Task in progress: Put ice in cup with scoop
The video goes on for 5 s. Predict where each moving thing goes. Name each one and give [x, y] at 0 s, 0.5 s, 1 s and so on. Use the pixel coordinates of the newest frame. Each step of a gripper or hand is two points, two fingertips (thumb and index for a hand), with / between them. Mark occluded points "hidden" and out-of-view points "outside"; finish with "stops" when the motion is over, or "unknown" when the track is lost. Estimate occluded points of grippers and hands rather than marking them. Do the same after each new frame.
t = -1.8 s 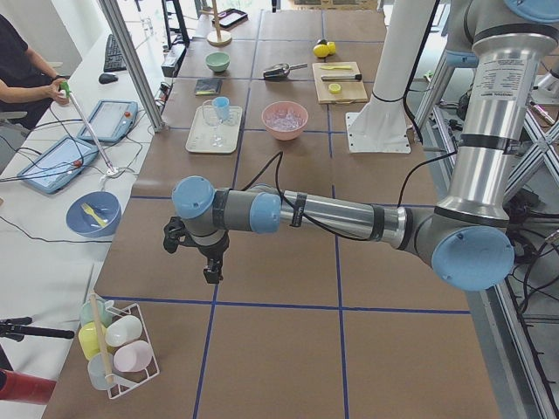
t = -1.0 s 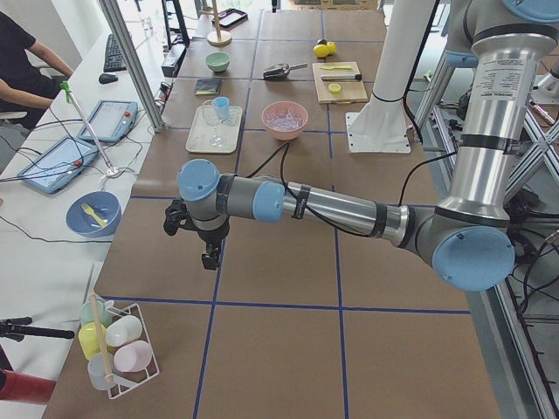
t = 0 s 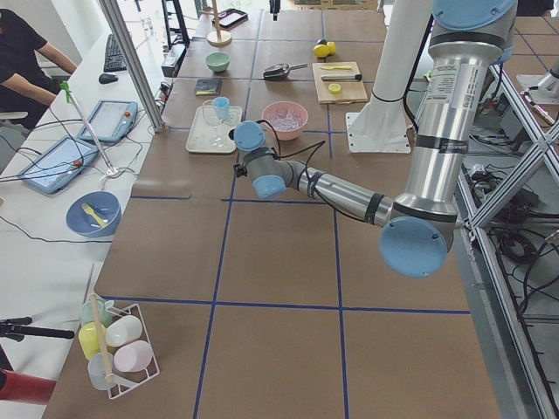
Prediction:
robot's left gripper: [246, 175]/[268, 164] [254, 150]/[277, 148] [265, 144]/[286, 143] [273, 144]/[294, 143] [274, 143]/[294, 142] stops
robot's right gripper: [278, 21]/[275, 14] [284, 25]/[282, 19] [291, 35]/[290, 30] [299, 48]/[299, 42] [305, 62]/[304, 53] [301, 73]/[300, 63] [301, 76]/[300, 67] [300, 73]/[299, 71] [299, 66]/[298, 64] [302, 70]/[300, 68] [307, 76]/[305, 74]

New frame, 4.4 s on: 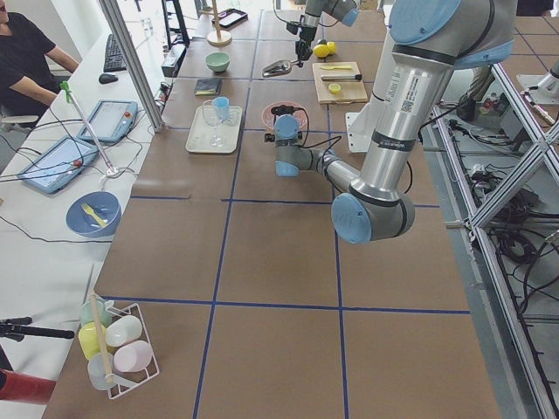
metal scoop: [281, 67] [286, 76] [291, 84] [296, 89] [296, 93] [295, 96] [294, 98] [294, 102] [293, 104] stops
robot's left gripper: [272, 139]/[293, 138] [272, 139]/[292, 138] [272, 139]/[292, 138] [271, 138]/[292, 137] [270, 138]/[290, 137] [268, 137]/[289, 136] [269, 136]/[289, 135] [270, 131]/[290, 131] stops
robot's right gripper: [302, 68]/[300, 66] [306, 75]/[303, 74] [312, 76]/[309, 74] [314, 74]/[311, 72] [314, 75]/[310, 73] [310, 79]/[306, 78] [309, 86]/[305, 85] [307, 92]/[304, 90] [306, 94]/[302, 93] [307, 96]/[303, 94] [308, 100]/[304, 99]

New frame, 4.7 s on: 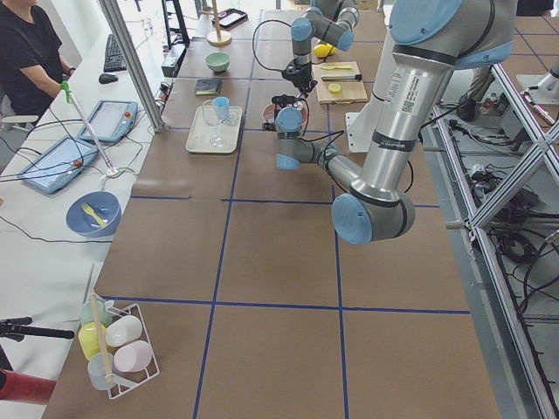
metal scoop: [293, 107] [293, 109] [293, 110] [291, 107] [288, 104] [278, 97] [262, 87] [246, 78] [242, 79] [240, 82] [238, 84]
hand on the left: [64, 88]/[67, 93] [61, 94]/[64, 99] stops
robot's right gripper: [307, 98]/[304, 96] [307, 102]/[304, 100] [306, 105]/[302, 103] [305, 105]/[302, 104] [305, 102]/[302, 101] [301, 95]/[298, 93] [286, 84]/[284, 82] [271, 77]/[269, 74] [262, 80]/[261, 77] stops

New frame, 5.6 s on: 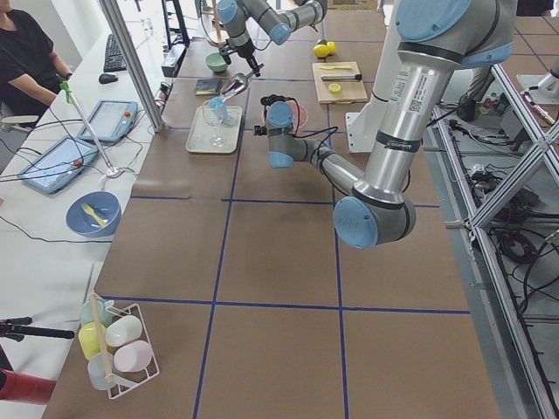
metal scoop: [238, 85] [239, 84] [243, 76] [247, 67] [258, 65] [269, 63] [278, 63] [281, 65] stops
robot's left gripper: [261, 133]/[282, 132] [261, 133]/[282, 131] [261, 133]/[282, 132] [261, 132]/[282, 131] [251, 135]/[273, 134] [236, 149]/[258, 145] [227, 159]/[249, 152] [222, 165]/[245, 157] [219, 203]/[240, 191] [218, 241]/[235, 222] [221, 265]/[229, 238]
robot's right gripper: [260, 75]/[259, 73] [261, 72]/[260, 70] [263, 69]/[261, 67] [272, 64]/[270, 61] [277, 63]/[276, 61] [290, 63]/[290, 61] [300, 68]/[300, 66] [301, 70]/[301, 68] [300, 69]/[300, 62] [287, 46]/[289, 39] [283, 25]/[285, 19]

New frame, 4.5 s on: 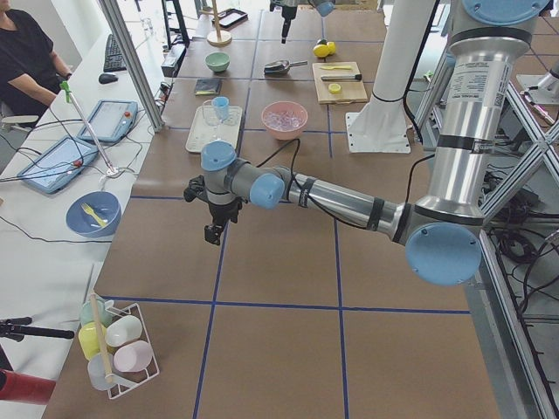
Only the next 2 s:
robot's left gripper: [217, 243]/[234, 223] [224, 268]/[231, 240] [238, 278]/[242, 249] [232, 273]/[239, 244] [226, 275]/[235, 246]
robot's right gripper: [286, 44]/[288, 37] [283, 24]/[285, 18] [280, 13]/[281, 7] stops

